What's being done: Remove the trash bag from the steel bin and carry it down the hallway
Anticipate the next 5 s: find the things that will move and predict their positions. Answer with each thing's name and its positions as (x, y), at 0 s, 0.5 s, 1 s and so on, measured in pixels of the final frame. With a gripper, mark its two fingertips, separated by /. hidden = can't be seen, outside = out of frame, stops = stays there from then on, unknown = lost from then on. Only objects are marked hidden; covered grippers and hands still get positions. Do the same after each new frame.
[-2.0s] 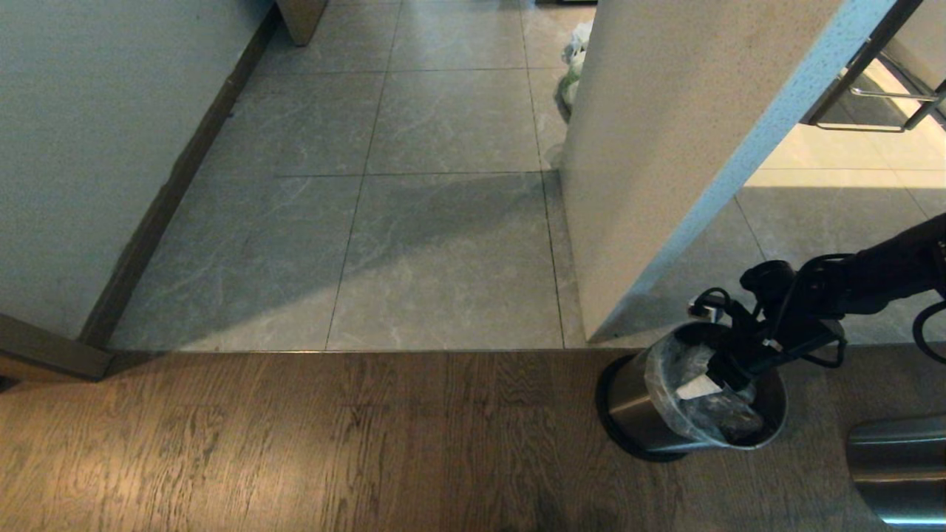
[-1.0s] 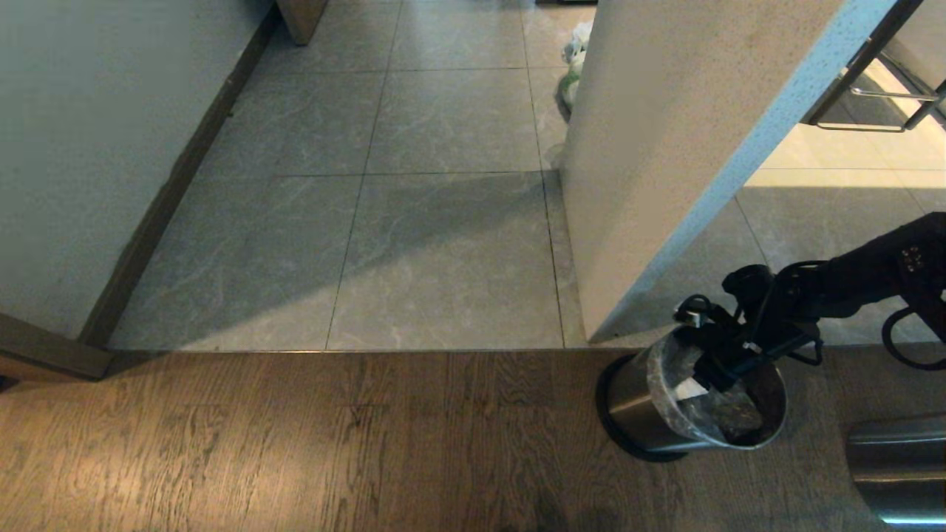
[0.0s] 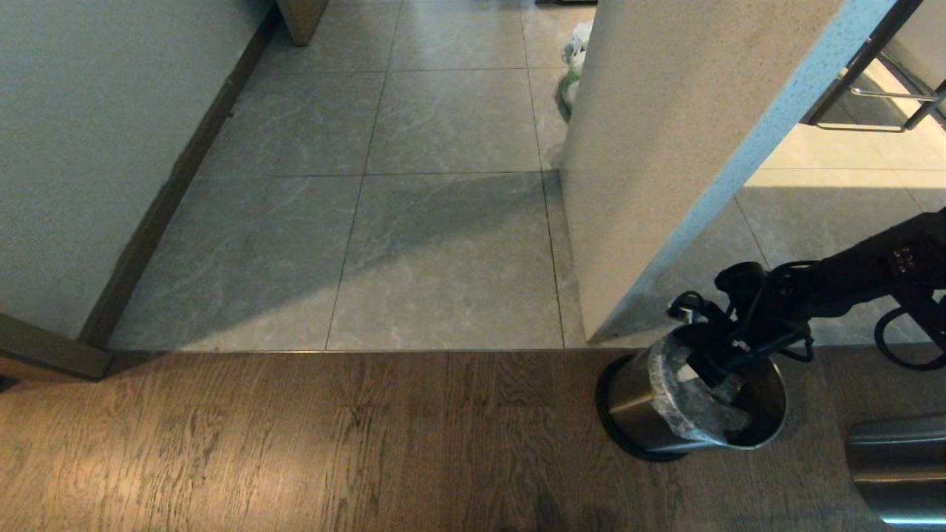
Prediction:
clear plastic trash bag: (698, 390) (699, 390) (702, 386) (709, 379) (726, 366) (756, 357) (782, 364) (770, 407) (770, 404) (760, 361) (731, 344)
robot's right gripper: (678, 376)/(678, 375) (683, 366)/(684, 366) (703, 359)/(704, 358) (729, 351)/(730, 350) (756, 331)/(757, 331) (810, 305)/(812, 304) (895, 323)/(897, 322) outside outside (885, 320)/(886, 320) (778, 234)/(780, 233)

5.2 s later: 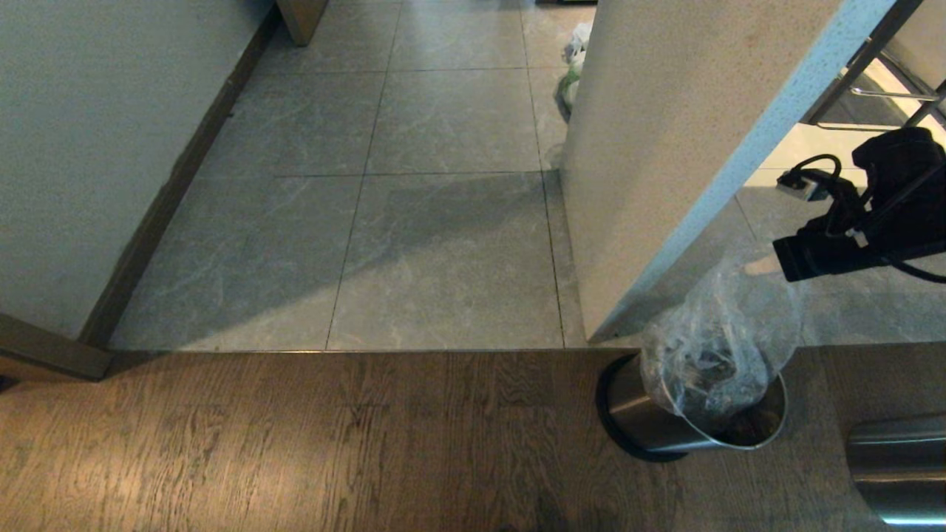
clear plastic trash bag: (717, 344) (714, 355) (713, 363) (715, 366) (716, 372) (717, 376) stops
robot's right gripper: (751, 267)/(752, 267) (736, 308)/(737, 307) (732, 332)/(737, 327) (724, 349)/(741, 326) (728, 371)/(749, 341) (724, 384)/(750, 359) (730, 385)/(759, 359) (725, 388)/(754, 368) (742, 354)/(775, 334) (759, 375)/(796, 352) (741, 387)/(777, 362)

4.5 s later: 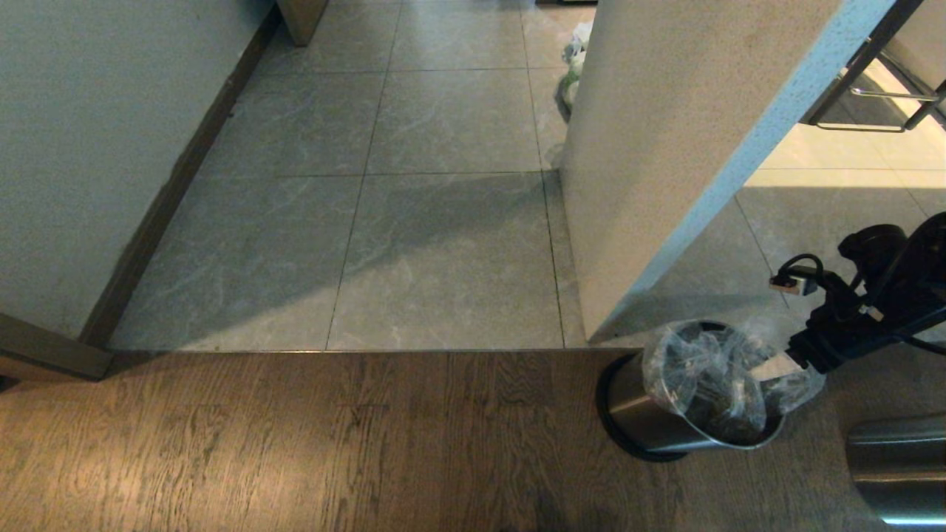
clear plastic trash bag: (724, 380) (719, 379) (714, 379) (709, 378) (704, 377) (699, 376) (697, 375) stops
robot's right gripper: (758, 376)/(794, 354) (740, 387)/(775, 362) (712, 390)/(750, 370) (704, 393)/(742, 377) (687, 390)/(723, 377) (684, 387)/(721, 375) (677, 377)/(713, 364) (674, 374)/(710, 361) (671, 369)/(706, 356) (670, 374)/(705, 360) (664, 380)/(699, 367)

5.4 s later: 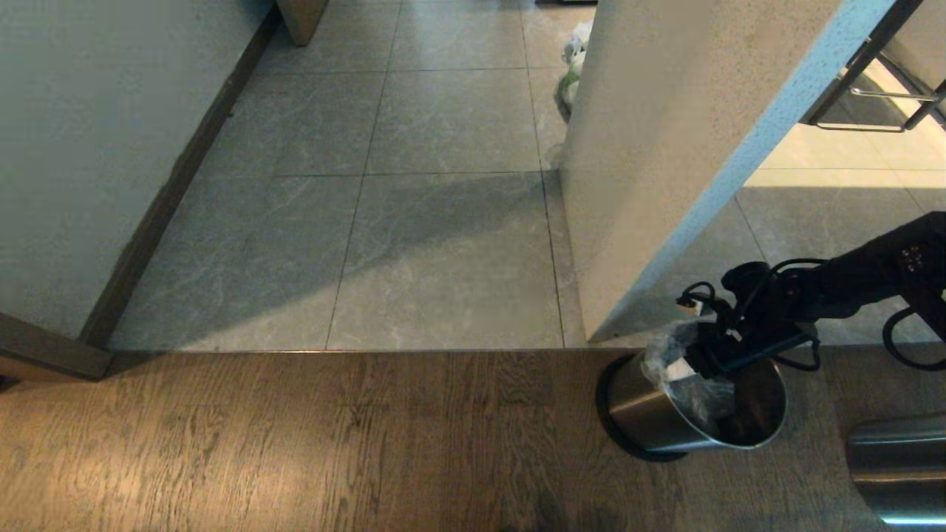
clear plastic trash bag: (690, 375) (691, 375) (693, 373) (704, 364) (727, 354) (751, 343) (797, 324) (836, 332) (837, 408) (838, 483) (839, 493)
robot's right gripper: (663, 379)/(689, 369) (674, 371)/(674, 371) (678, 365)/(679, 365) (710, 348)/(711, 348) (749, 357)/(750, 357) (779, 326)/(780, 325) (853, 278)/(855, 278) outside outside outside outside

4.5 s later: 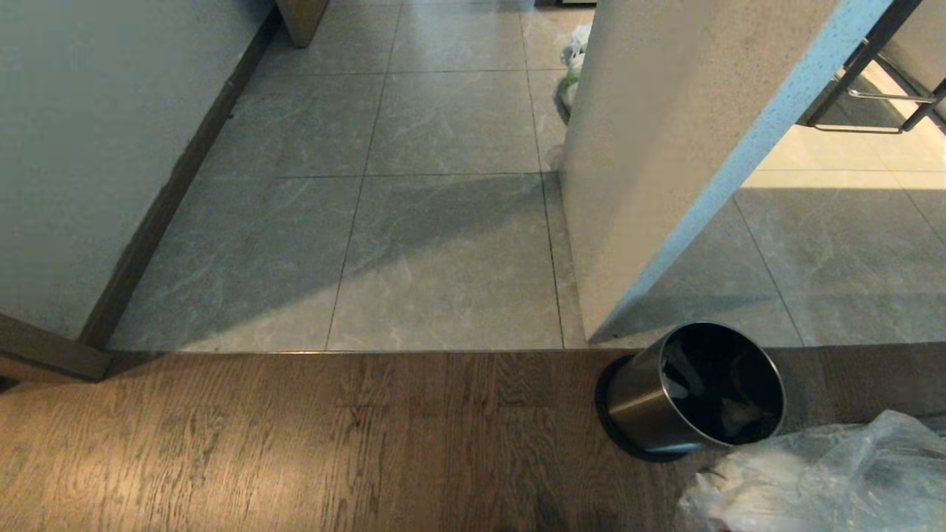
clear plastic trash bag: (838, 488) (839, 493) (840, 498) (844, 498) (845, 499) (847, 499) (851, 508) (867, 520) (885, 528) stops

